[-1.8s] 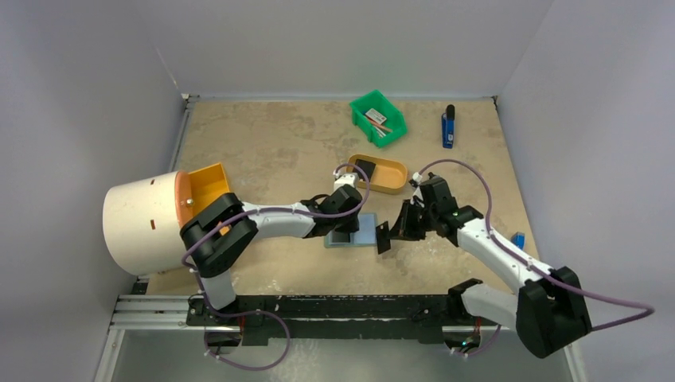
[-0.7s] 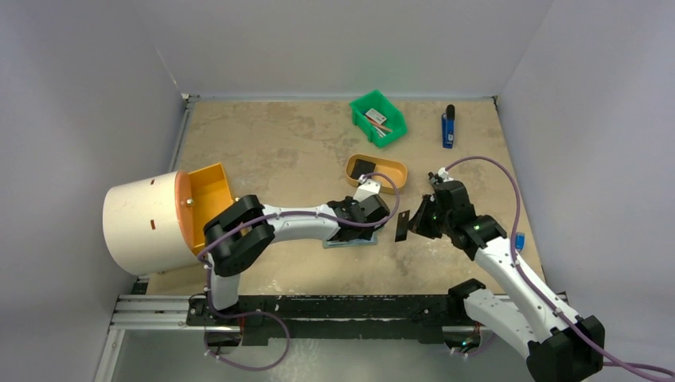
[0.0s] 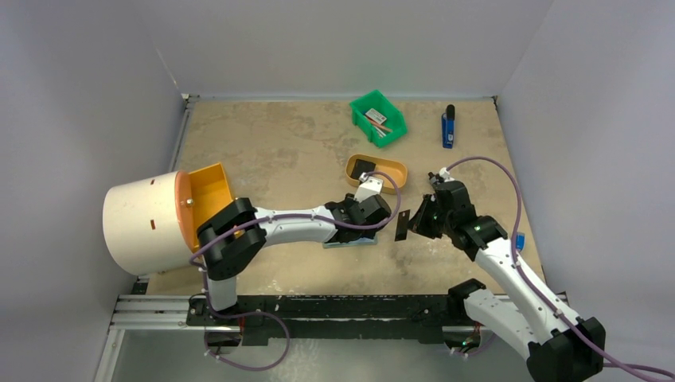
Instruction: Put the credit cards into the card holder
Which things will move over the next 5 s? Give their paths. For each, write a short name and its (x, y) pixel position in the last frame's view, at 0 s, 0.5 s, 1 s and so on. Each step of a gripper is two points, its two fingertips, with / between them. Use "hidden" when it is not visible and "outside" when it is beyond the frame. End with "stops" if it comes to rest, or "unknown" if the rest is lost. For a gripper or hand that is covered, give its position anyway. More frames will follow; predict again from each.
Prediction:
black credit card: (402, 226) (395, 228) (388, 230) (379, 234) (372, 239) (367, 240) (358, 239) (356, 237) (356, 233) (360, 219) (358, 219)
robot's left gripper: (353, 221)/(369, 226) (353, 226)/(365, 230) (355, 226)/(358, 227) (353, 226)/(355, 227) (352, 226)/(353, 227) (346, 216)/(356, 218) (333, 211)/(344, 213) (335, 213)/(342, 214) (330, 221)/(332, 221) stops
robot's right gripper: (407, 225)/(407, 225) (407, 225)/(407, 225) (400, 226)/(400, 226) (384, 230)/(384, 230) (378, 235)/(378, 235) (372, 236)/(372, 236) (362, 233)/(362, 233) (356, 234)/(356, 234) (361, 229)/(361, 229) (366, 218)/(366, 218) (363, 219)/(363, 219)

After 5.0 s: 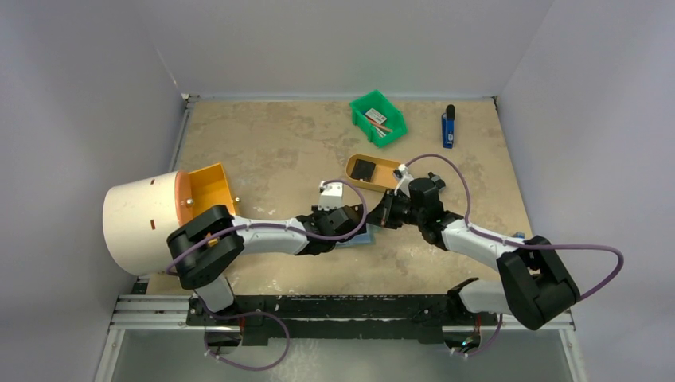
black credit card: (358, 219) (358, 229) (358, 232) (355, 237) (353, 236) (352, 236) (351, 237) (349, 237) (348, 234) (347, 231) (345, 229)
robot's left gripper: (328, 222)/(329, 222) (327, 223)/(328, 223) (326, 223)/(328, 223) (323, 224)/(324, 224) (321, 223)/(322, 223) (320, 224)/(321, 224) (316, 224)/(317, 224) stops
robot's right gripper: (363, 219)/(363, 219) (363, 225)/(363, 225) (363, 228)/(363, 228) (361, 233)/(361, 233) (358, 231)/(358, 231) (357, 233)/(357, 233) (356, 232)/(356, 232) (355, 233)/(355, 233) (354, 230)/(354, 230) stops

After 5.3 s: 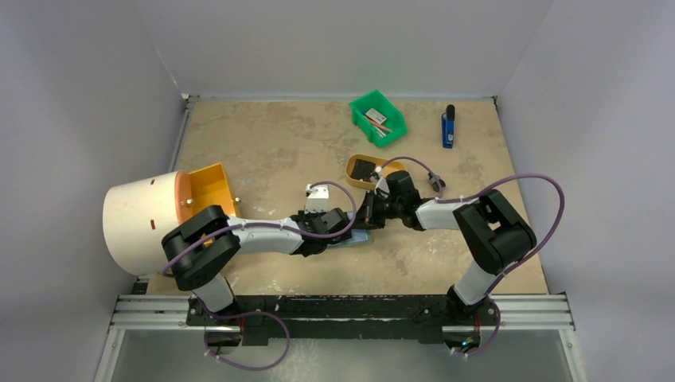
robot's left gripper: (313, 227)/(314, 227) (313, 227)/(314, 227) (314, 228)/(315, 228) (314, 228)/(315, 228) (313, 229)/(315, 229) (313, 229)/(314, 229) (313, 229)/(315, 229) (313, 227)/(314, 227) (312, 229)/(314, 229) (312, 229)/(313, 229) (296, 207)/(310, 206)
robot's right gripper: (347, 226)/(347, 226) (344, 228)/(348, 229) (343, 230)/(349, 231) (337, 231)/(343, 232) (334, 233)/(340, 234) (336, 232)/(343, 233) (332, 232)/(339, 232) (337, 228)/(345, 229) (331, 227)/(339, 228) (330, 226)/(338, 226) (359, 179)/(372, 176)

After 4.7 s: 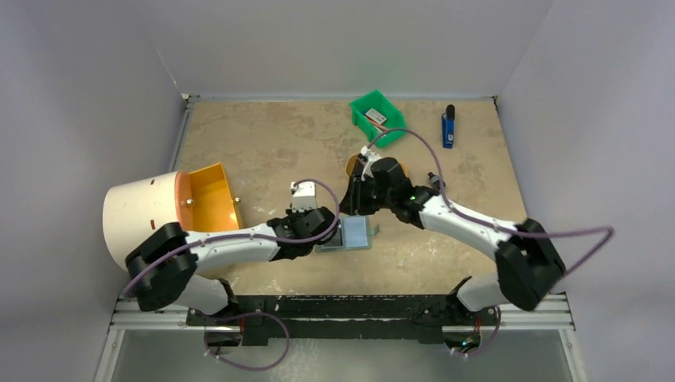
black credit card: (363, 170) (363, 170) (363, 170) (363, 170) (363, 170) (363, 170) (363, 170) (365, 170) (366, 166) (370, 163) (378, 215)
robot's left gripper: (305, 222)/(311, 222) (299, 202)/(315, 200) (316, 206)/(336, 207) (313, 209)/(329, 208) (309, 210)/(326, 208) (308, 210)/(324, 208) (308, 210)/(324, 209) (308, 210)/(324, 209) (308, 211)/(323, 209) (307, 211)/(321, 209) (330, 215)/(345, 215)
robot's right gripper: (338, 208)/(346, 207) (372, 182)/(387, 180) (387, 185)/(399, 187) (370, 171)/(383, 177) (368, 170)/(380, 177) (367, 169)/(375, 174) (369, 170)/(373, 173) (373, 170)/(374, 170) (374, 162)/(374, 162) (376, 157)/(376, 157) (386, 198)/(386, 198)

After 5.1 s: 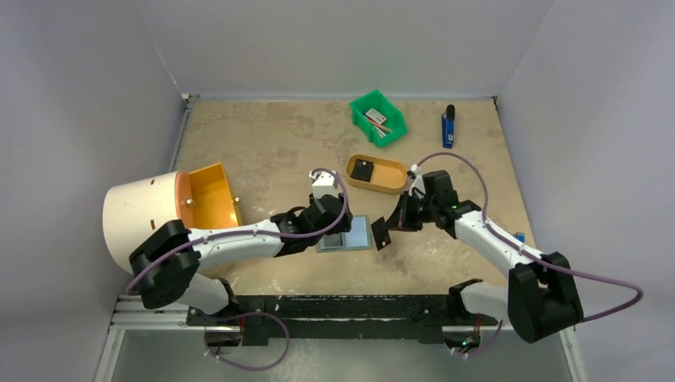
black credit card: (381, 233) (376, 243) (367, 246) (365, 246) (367, 240) (361, 239) (354, 237) (347, 235) (337, 235) (343, 230) (346, 231)
robot's left gripper: (336, 215)/(351, 216) (340, 219)/(354, 220) (339, 222)/(352, 223) (340, 225)/(343, 225) (338, 224)/(339, 224) (336, 224)/(338, 224) (331, 223)/(336, 223) (323, 217)/(329, 217) (320, 216)/(325, 216) (319, 223)/(321, 223) (314, 225)/(315, 225)
robot's right gripper: (383, 225)/(383, 225) (378, 235)/(378, 235) (371, 238)/(371, 238) (368, 238)/(368, 238) (369, 232)/(369, 232) (363, 230)/(363, 230) (357, 231)/(357, 231) (348, 228)/(348, 228) (338, 228)/(338, 228) (346, 222)/(346, 222) (348, 225)/(348, 225)

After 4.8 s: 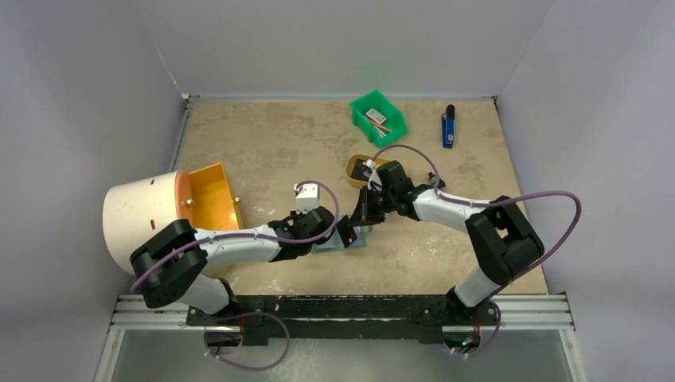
robot's right gripper: (348, 224)/(348, 224) (347, 223)/(347, 223) (346, 222)/(346, 222) (344, 223)/(344, 223) (342, 224)/(342, 224) (340, 223)/(340, 223) (339, 222)/(339, 222) (341, 222)/(341, 222) (340, 222)/(340, 222) (334, 223)/(334, 223) (331, 226)/(337, 228)

